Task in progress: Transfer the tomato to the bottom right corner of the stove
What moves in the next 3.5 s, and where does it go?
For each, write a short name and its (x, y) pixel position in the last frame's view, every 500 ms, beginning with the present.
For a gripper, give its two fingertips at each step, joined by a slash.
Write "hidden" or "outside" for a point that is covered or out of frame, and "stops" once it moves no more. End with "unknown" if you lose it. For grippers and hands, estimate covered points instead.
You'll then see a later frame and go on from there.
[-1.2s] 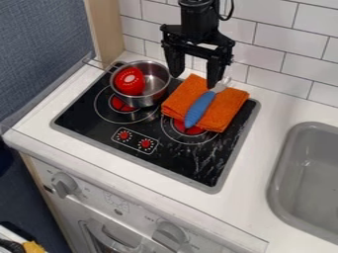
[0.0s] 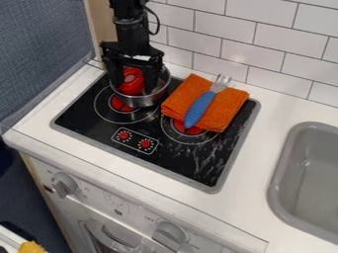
red toy tomato half: (130, 81) (136, 82) (140, 82) (143, 70) (172, 113) (195, 148) (198, 151) (200, 155)
black robot gripper: (118, 87)/(148, 94) (121, 88)/(153, 93) (128, 84)/(154, 89) (131, 72)/(159, 79) (159, 117)/(188, 126) (182, 152)/(212, 163) (180, 147)/(215, 160) (178, 141)/(218, 157)

